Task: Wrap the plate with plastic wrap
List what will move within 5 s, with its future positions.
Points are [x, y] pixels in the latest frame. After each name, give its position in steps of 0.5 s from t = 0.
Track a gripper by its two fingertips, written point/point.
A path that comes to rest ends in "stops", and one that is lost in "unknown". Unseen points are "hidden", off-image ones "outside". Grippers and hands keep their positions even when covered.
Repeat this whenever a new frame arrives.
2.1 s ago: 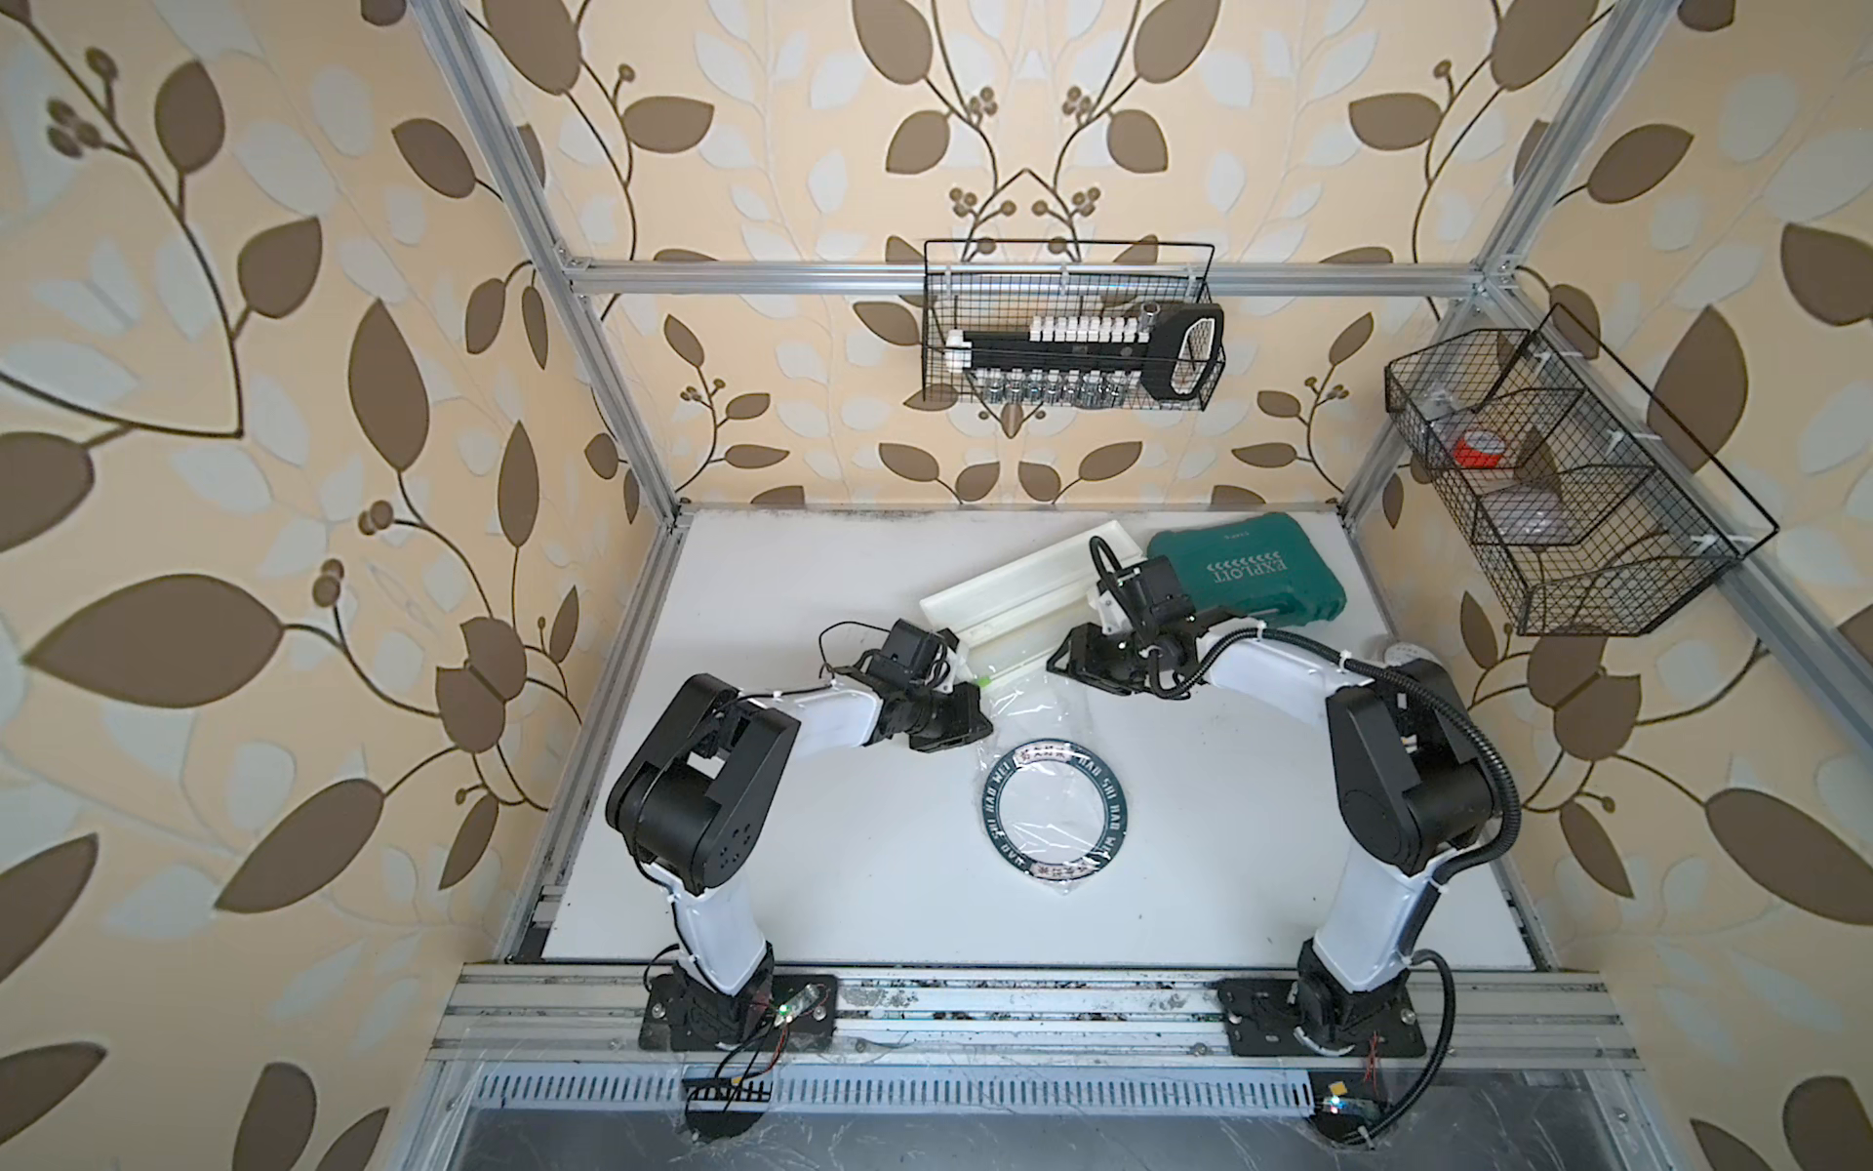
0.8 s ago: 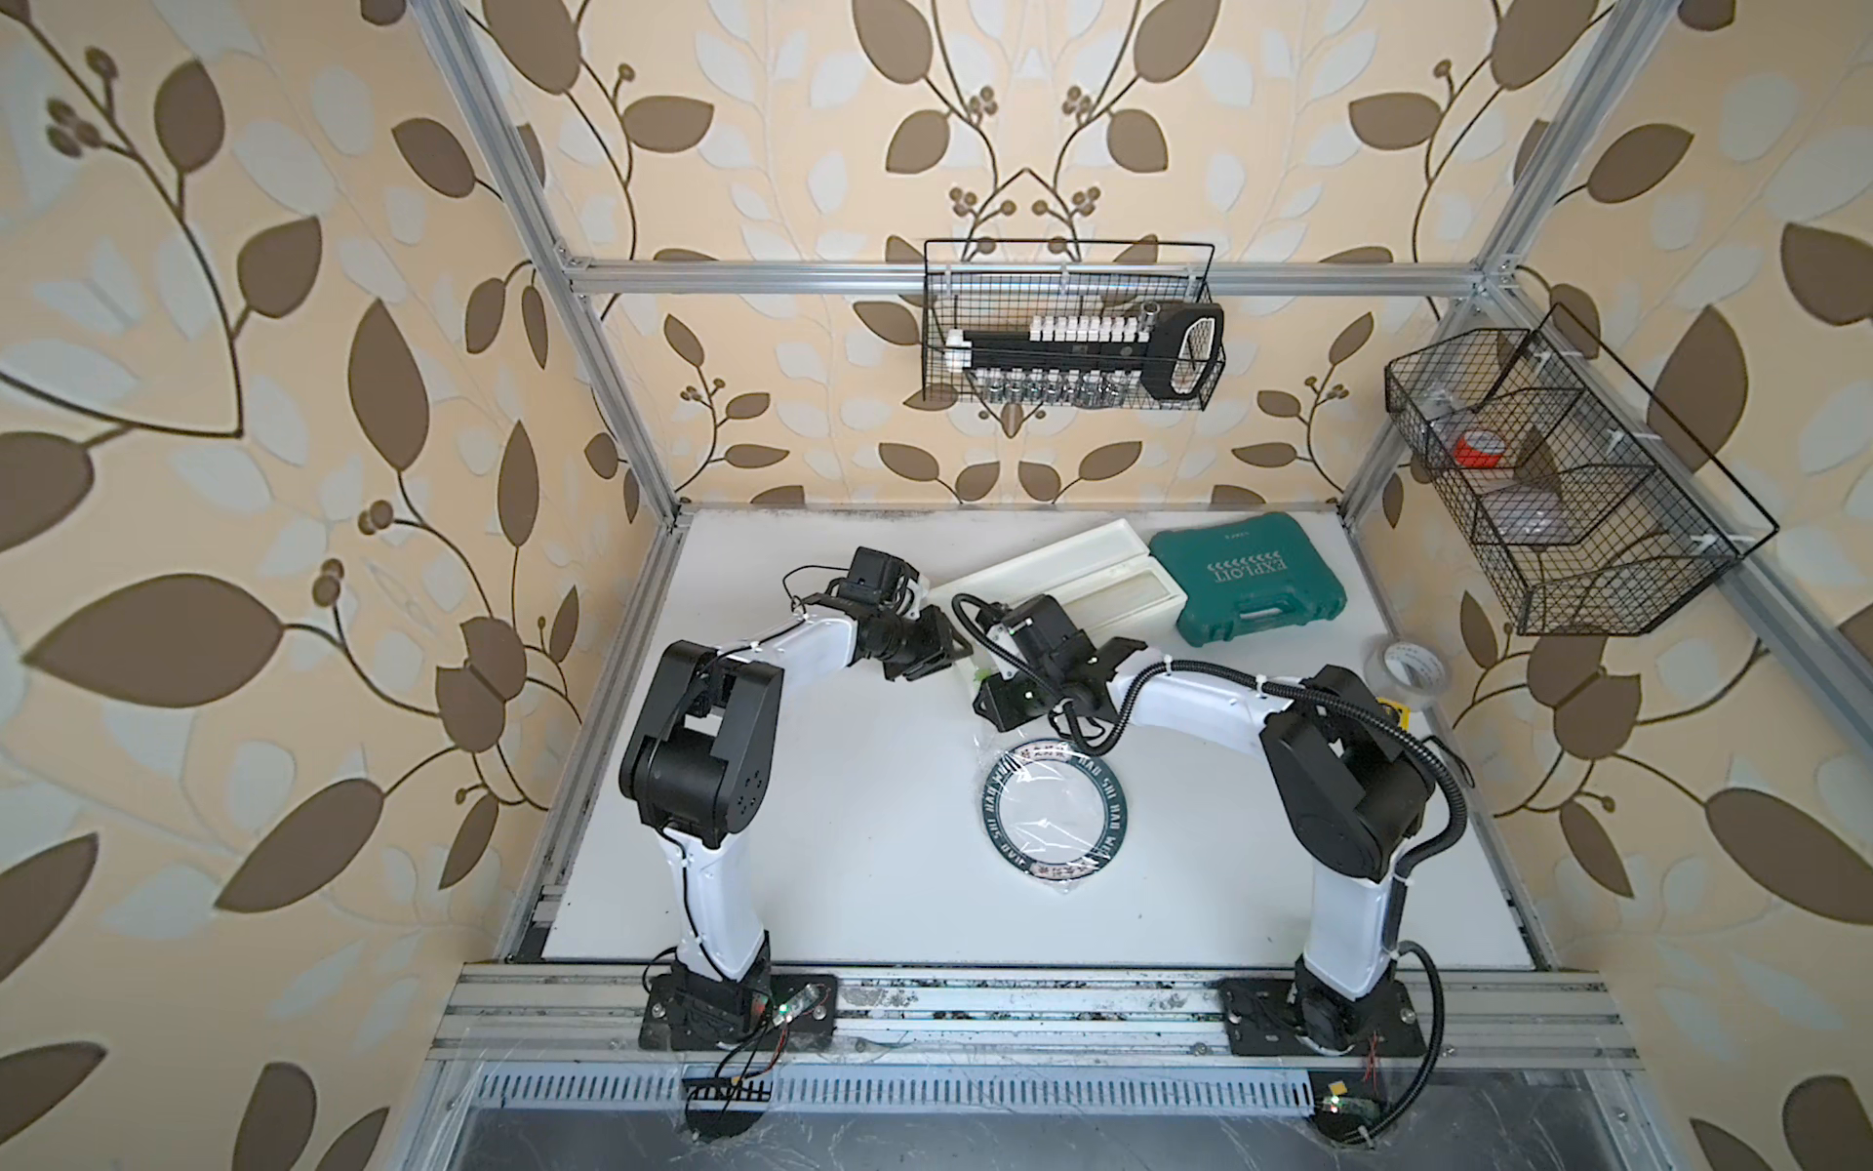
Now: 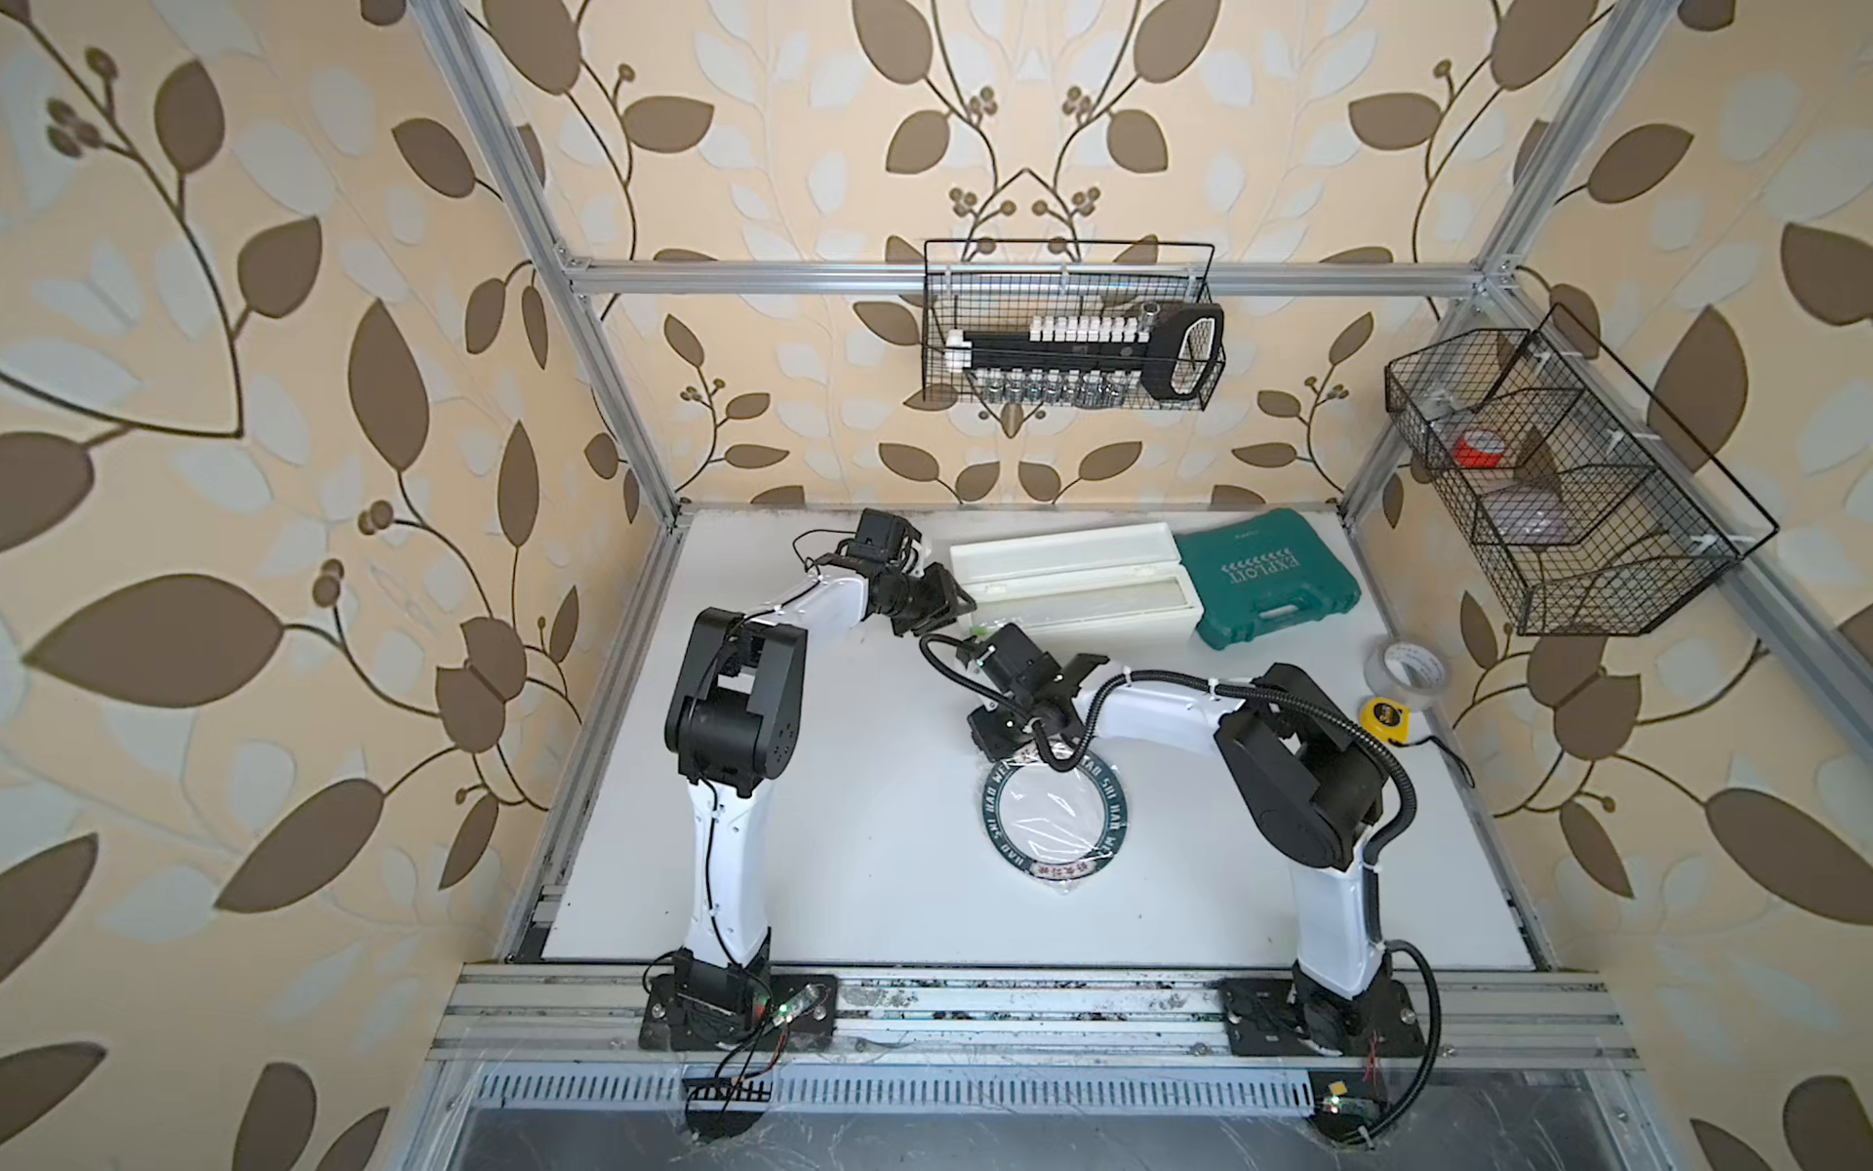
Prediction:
robot's left gripper: [958, 617]/[976, 606] [903, 589]/[932, 571] [927, 723]/[961, 709] [958, 727]/[985, 718] [965, 725]/[985, 718] [973, 712]/[987, 708] [968, 712]/[981, 707] [936, 710]/[967, 701] [976, 799]/[1007, 795] [991, 815]/[1009, 812] [1012, 811]/[1019, 808]
robot's right gripper: [977, 737]/[990, 729] [1021, 650]/[1053, 643] [1098, 707]/[1124, 715] [1090, 723]/[1108, 730] [1086, 723]/[1097, 728] [1095, 717]/[1096, 718] [1103, 711]/[1116, 715] [1132, 703]/[1160, 710] [1113, 800]/[1135, 805] [1098, 817]/[1118, 824] [1103, 808]/[1118, 819]

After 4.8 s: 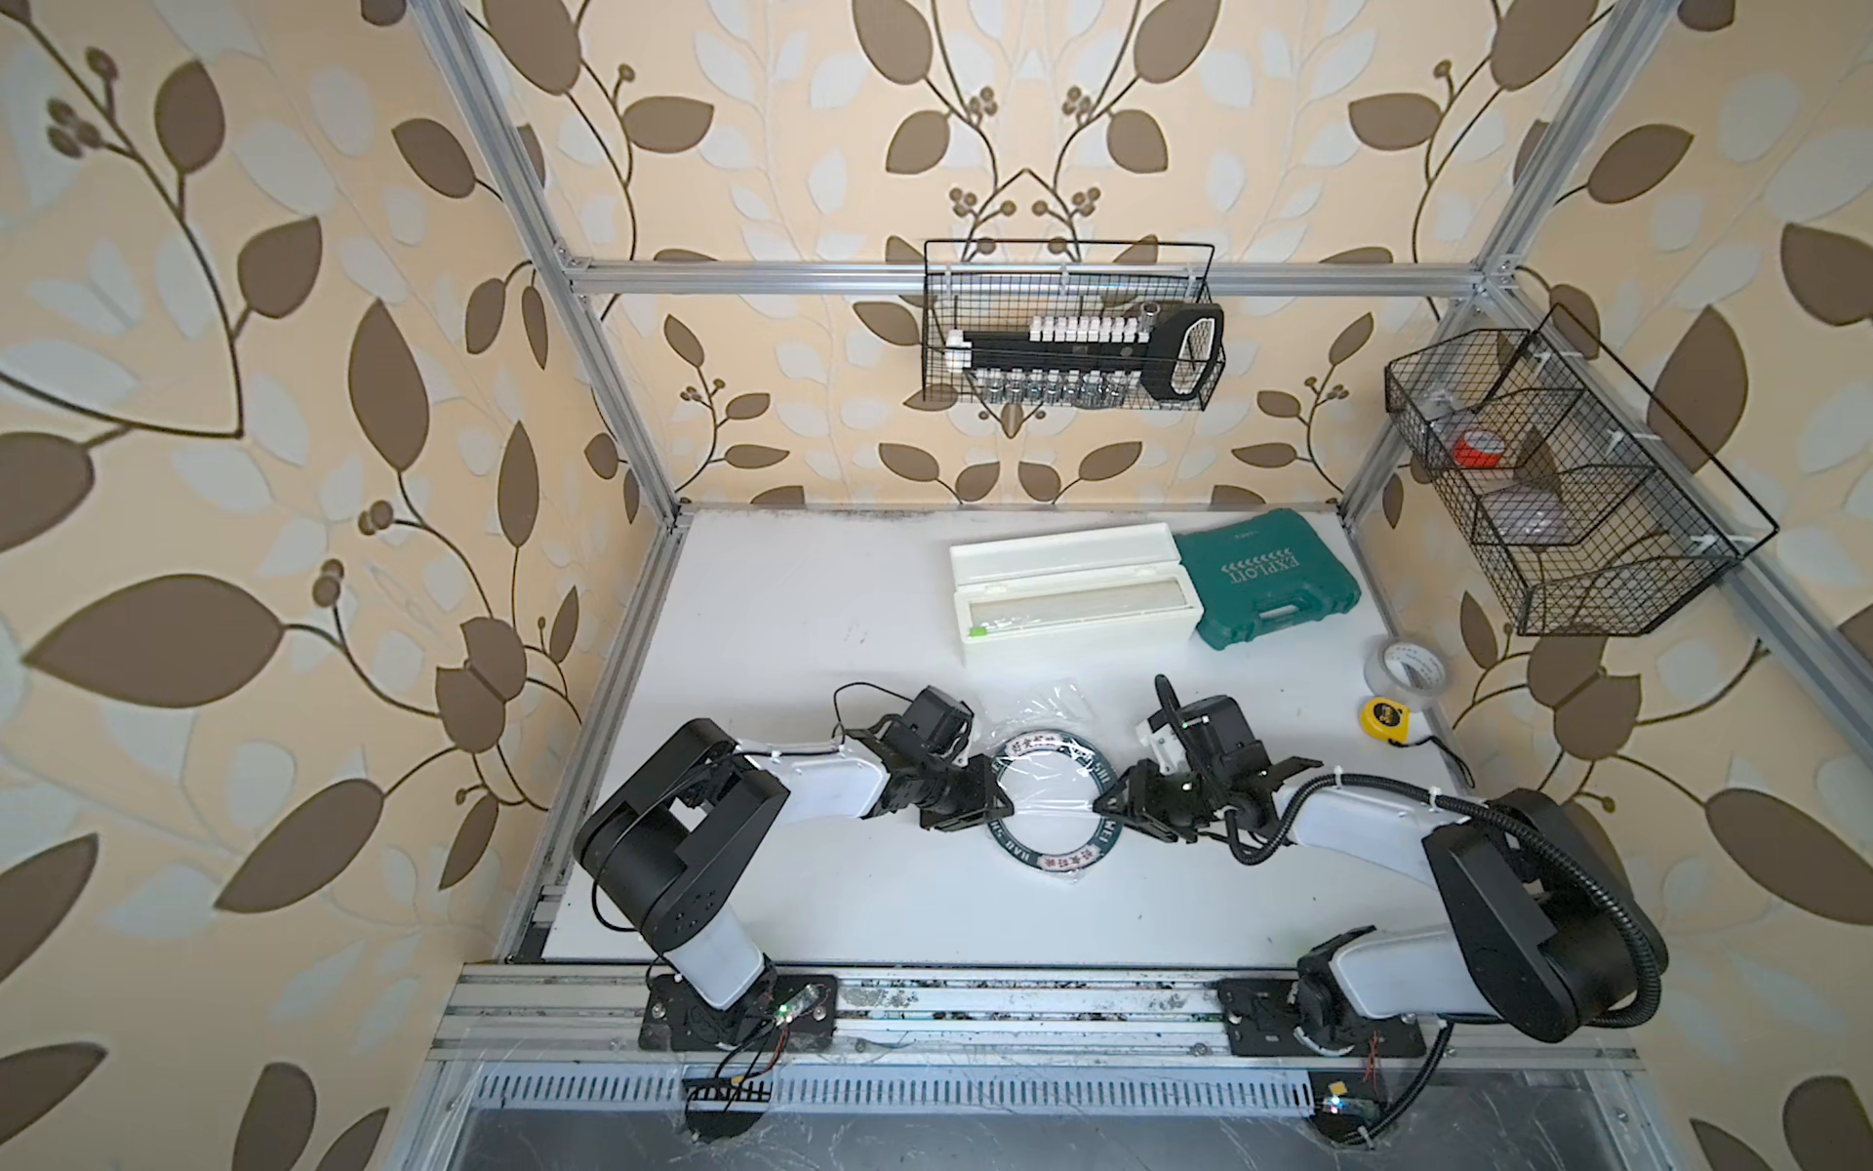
white plate with green patterned rim: [1054, 802] [1071, 787] [1074, 776] [1081, 737] [1085, 711] [1083, 717] [1085, 703] [1089, 677] [1082, 685] [1072, 713] [1074, 720]
clear plastic wrap sheet: [1051, 779] [1065, 773] [1068, 764] [1075, 728] [1079, 705] [1078, 712] [1082, 699] [1086, 676] [1080, 684] [1072, 710] [1074, 717]
robot's left gripper: [999, 816]/[1012, 812] [1025, 797]/[1027, 796] [1028, 785]/[1029, 784] [1039, 751]/[1040, 749] [975, 722]/[999, 701] [1020, 616]/[1063, 614] [1044, 660]/[1076, 656] [1057, 672]/[1067, 663] [1038, 682]/[1040, 680] [1041, 704]/[1044, 703] [1043, 710]/[1045, 708]
robot's right gripper: [1095, 808]/[1110, 818] [1110, 797]/[1126, 812] [1116, 778]/[1135, 800] [1113, 751]/[1118, 760] [1119, 729]/[1120, 731] [1119, 738]/[1120, 740] [1120, 729]/[1120, 731] [1120, 696]/[1120, 698] [1143, 667]/[1154, 689] [1102, 639]/[1143, 633] [1079, 681]/[1108, 677]

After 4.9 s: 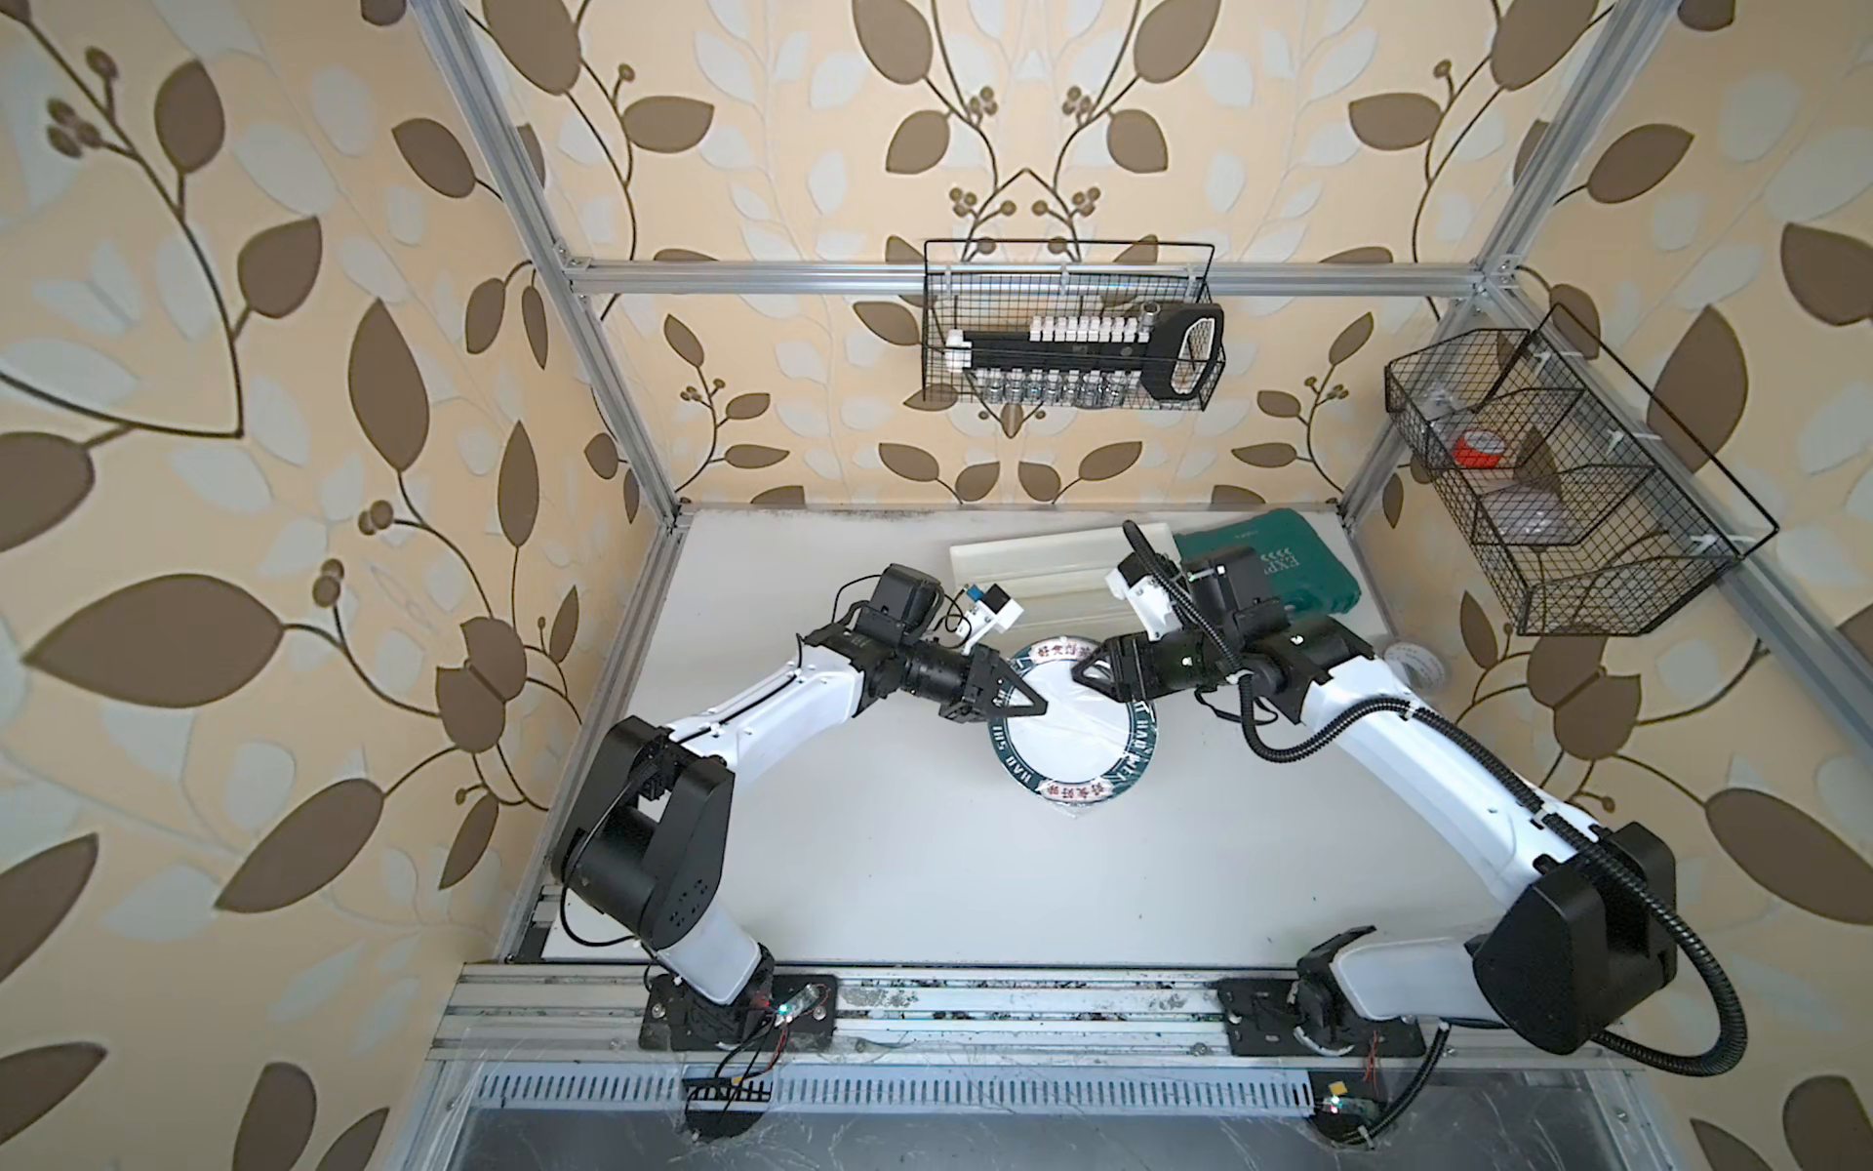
white plate with green patterned rim: [1074, 720] [1071, 717] [1069, 733] [1078, 761] [1075, 765] [1074, 764] [1074, 764] [1081, 766] [1086, 764] [1085, 764] [1068, 760]
clear plastic wrap sheet: [1074, 717] [1071, 717] [1069, 733] [1078, 761] [1075, 765] [1074, 764] [1074, 764] [1081, 766] [1086, 764] [1085, 764] [1068, 760]
robot's left gripper: [1043, 710]/[1045, 708] [1044, 706]/[1046, 705] [1039, 722]/[1041, 721] [1046, 765]/[1050, 763] [1028, 752]/[1054, 743] [981, 773]/[1010, 762] [1001, 775]/[1029, 766] [1026, 771]/[1045, 762] [1026, 763]/[1044, 752] [1031, 766]/[1049, 754] [1032, 752]/[1049, 736]
robot's right gripper: [1075, 673]/[1105, 667] [1085, 695]/[1089, 698] [1129, 680]/[1146, 706] [1148, 711]/[1181, 733] [1135, 720]/[1168, 739] [1129, 745]/[1160, 759] [1121, 750]/[1139, 757] [1110, 761]/[1120, 766] [1135, 726]/[1161, 739] [1125, 756]/[1142, 763] [1119, 779]/[1122, 783]

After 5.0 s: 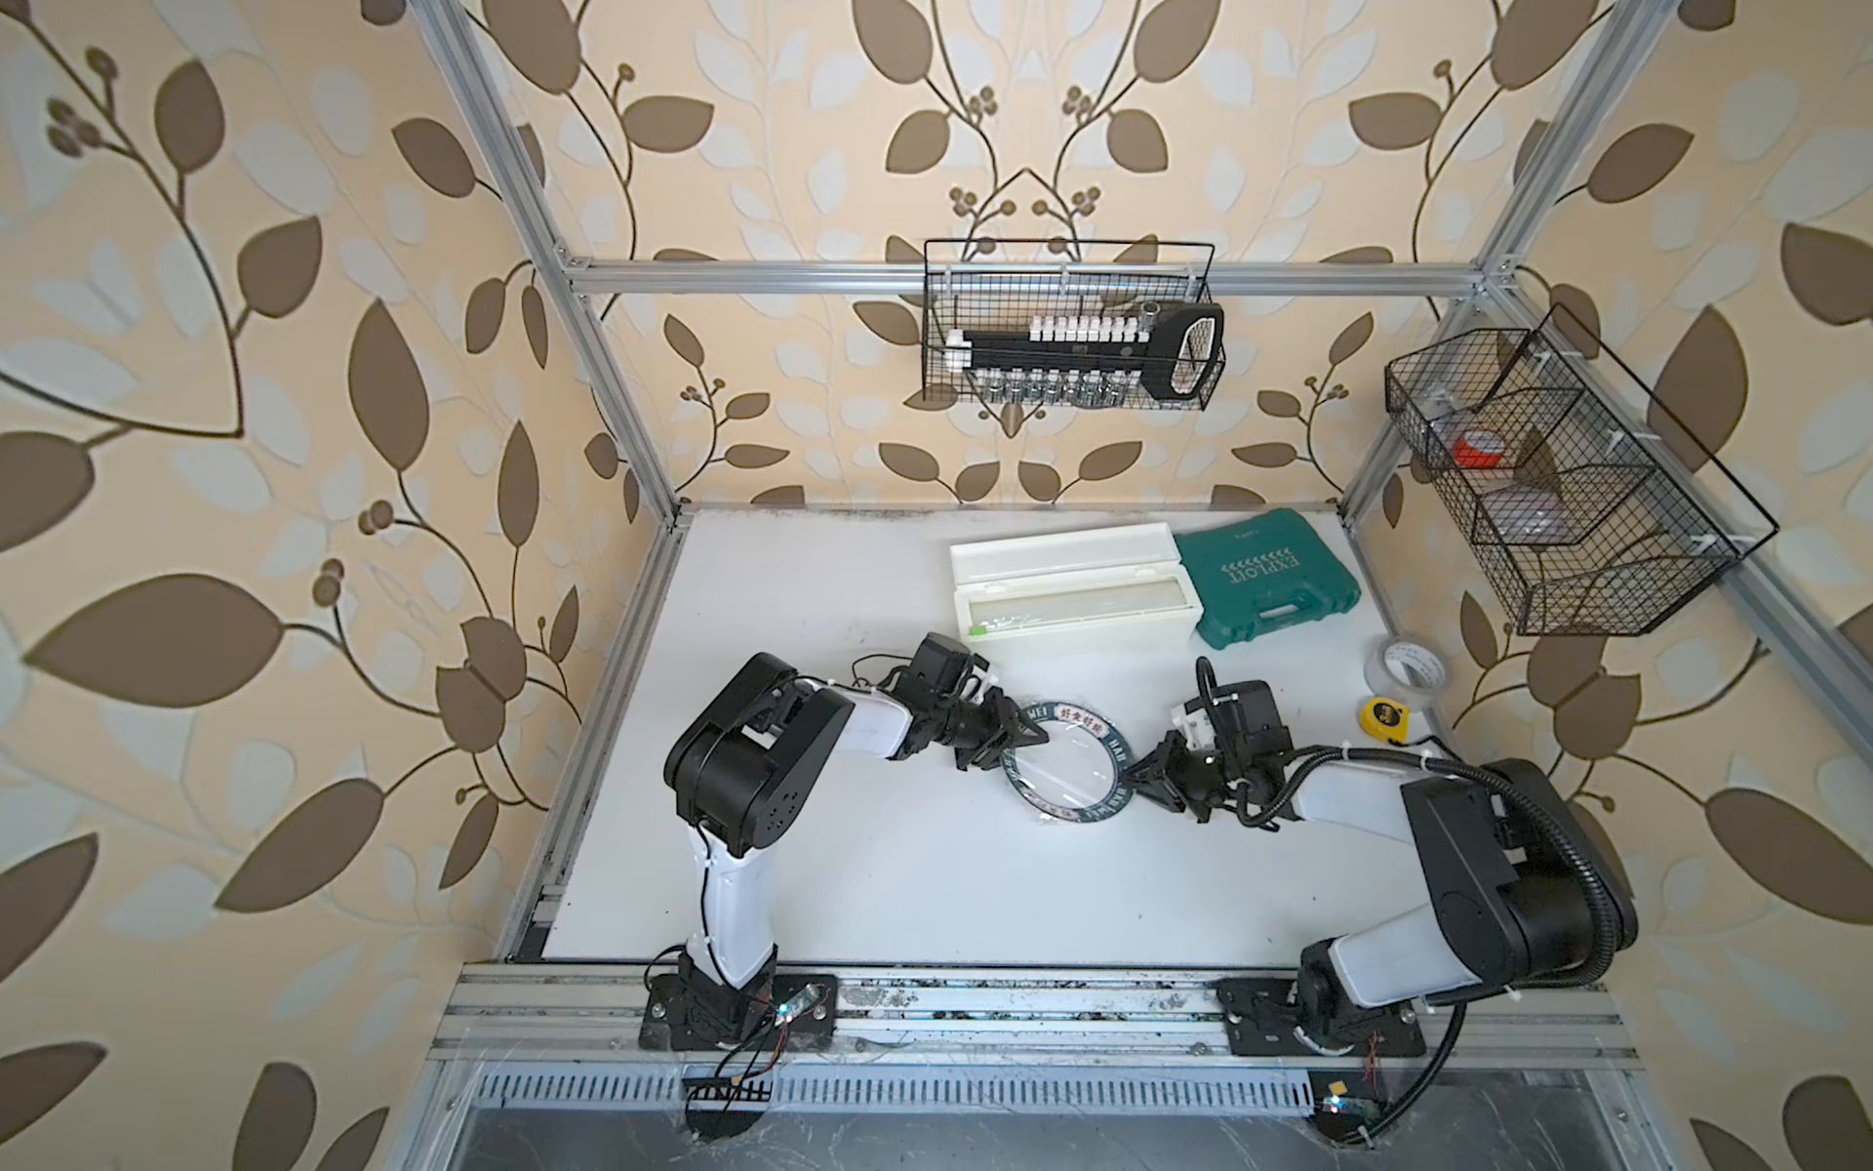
robot's left gripper: [1035, 752]/[1049, 738] [1002, 775]/[1033, 743] [991, 752]/[1017, 725] [1007, 765]/[1029, 742] [1009, 763]/[1027, 745] [1011, 761]/[1022, 749] [1013, 763]/[1017, 759] [1021, 763]/[1024, 761] [974, 770]/[1007, 757] [1002, 792]/[1020, 782] [999, 777]/[1008, 772]
robot's right gripper: [1120, 779]/[1123, 783] [1115, 769]/[1115, 770] [1113, 766]/[1114, 767] [1112, 765]/[1112, 766] [1110, 763]/[1111, 764] [1097, 774]/[1097, 775] [1085, 790]/[1086, 792] [1111, 772]/[1136, 802] [1114, 729]/[1149, 740] [1108, 757]/[1126, 762] [1093, 779]/[1097, 783]

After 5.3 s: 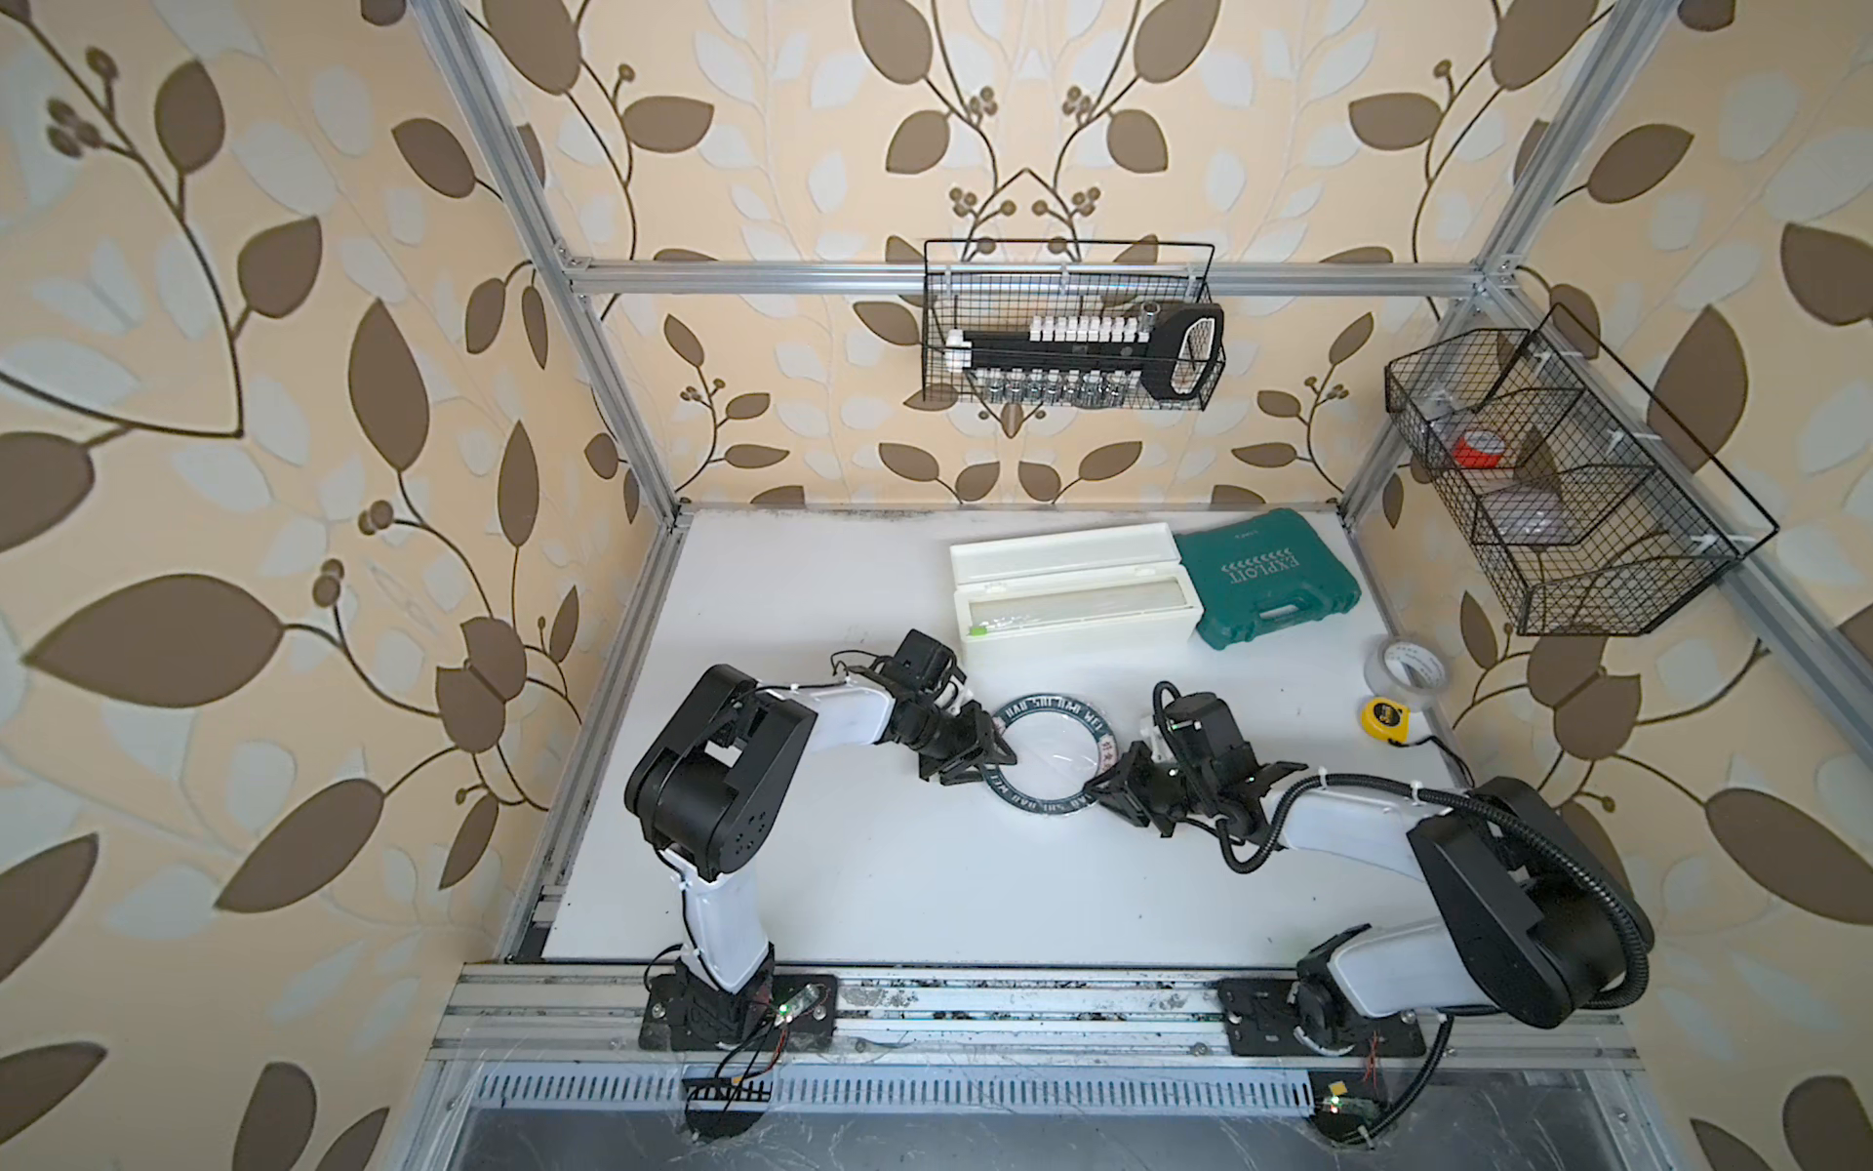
robot's right gripper: [1085, 790]/[1090, 796] [1113, 746]/[1140, 758] [1098, 756]/[1119, 759] [1090, 765]/[1101, 772] [1102, 783]/[1104, 787] [1103, 799]/[1109, 806] [1109, 778]/[1133, 799] [1082, 782]/[1100, 804] [1105, 769]/[1125, 795] [1114, 718]/[1142, 726] [1100, 742]/[1111, 746]

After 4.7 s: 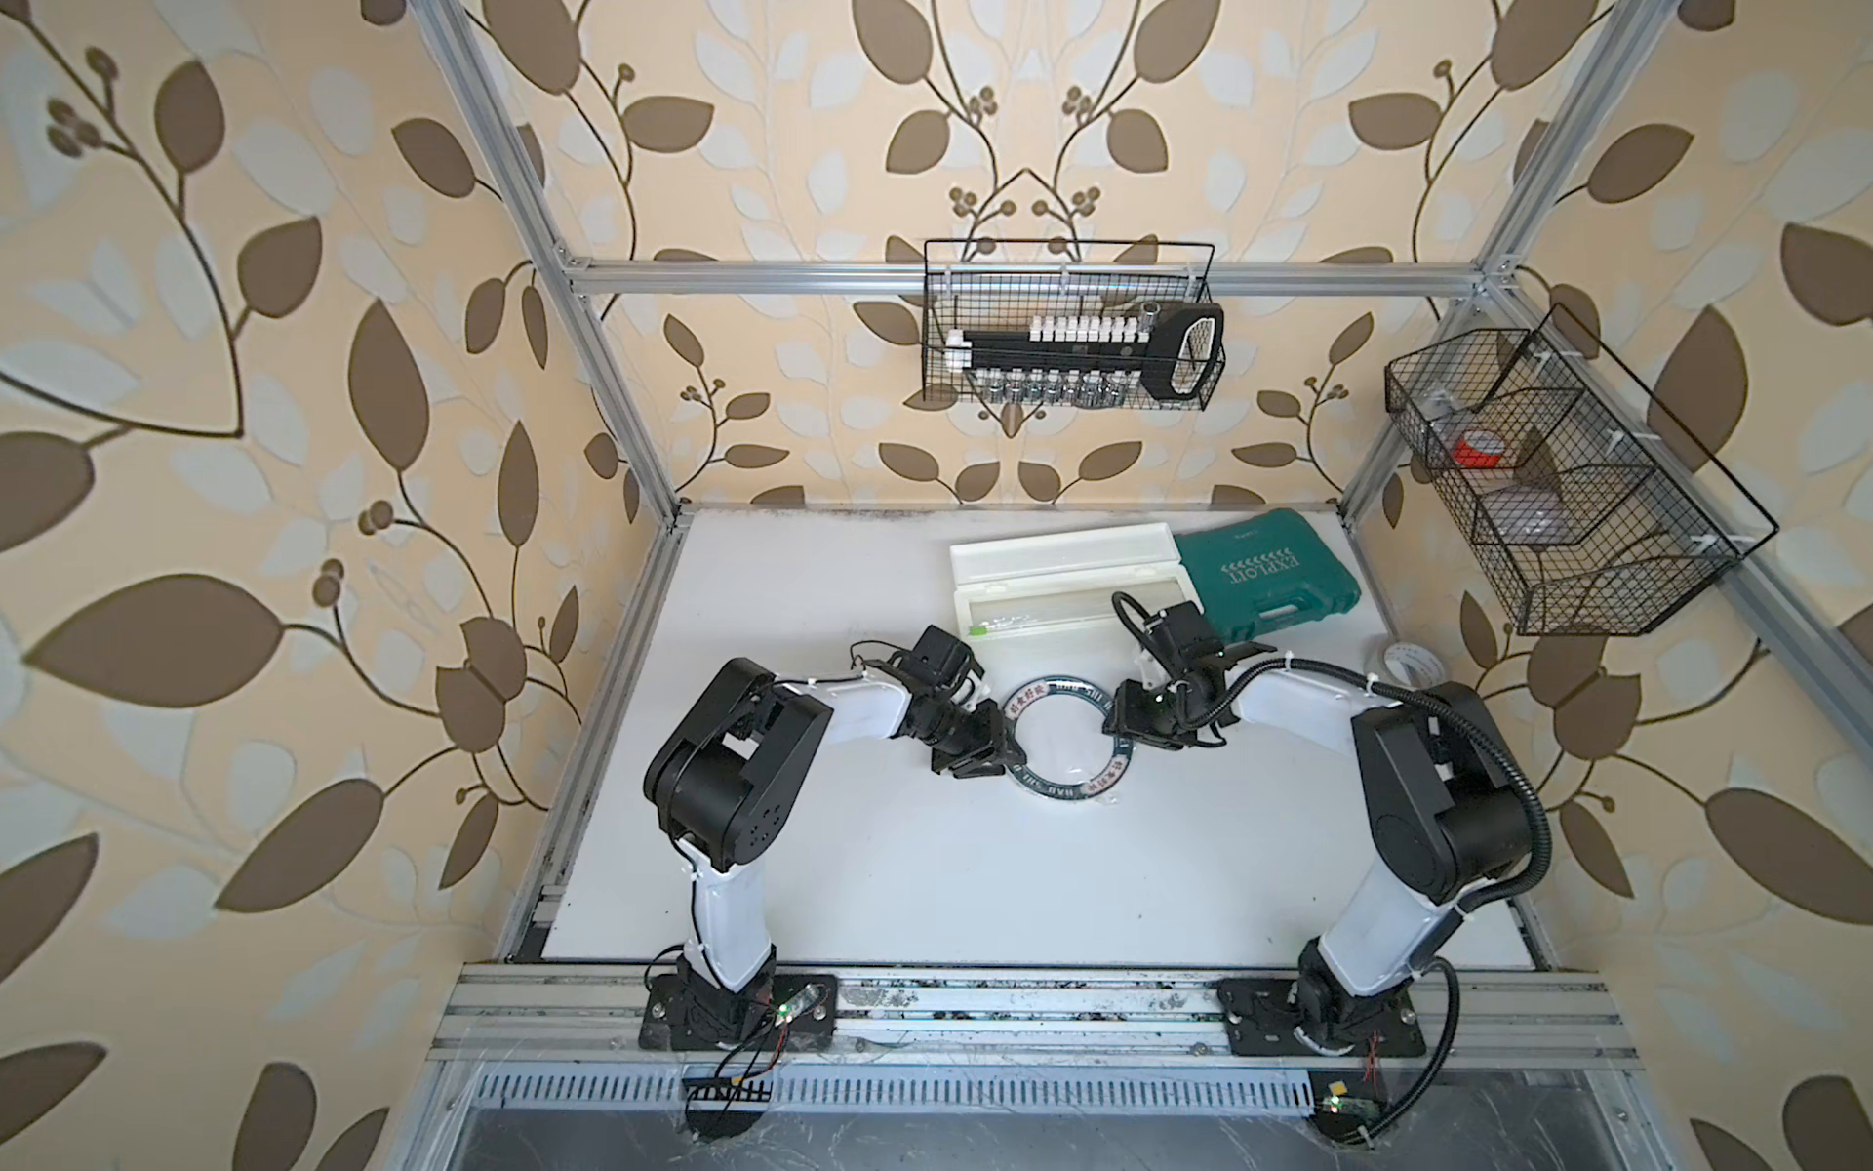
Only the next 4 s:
robot's left gripper: [1006, 770]/[1025, 761] [1008, 774]/[1015, 770] [1016, 785]/[1018, 783] [1024, 789]/[1026, 787] [1027, 790]/[1028, 788] [995, 812]/[1020, 791] [933, 743]/[976, 739] [767, 683]/[832, 679] [743, 693]/[812, 686]
robot's right gripper: [1105, 729]/[1132, 736] [1099, 740]/[1113, 747] [1117, 768]/[1141, 791] [1086, 796]/[1101, 816] [1096, 793]/[1096, 794] [1102, 774]/[1109, 786] [1151, 704]/[1192, 725] [1268, 663]/[1340, 685] [1219, 674]/[1291, 679]

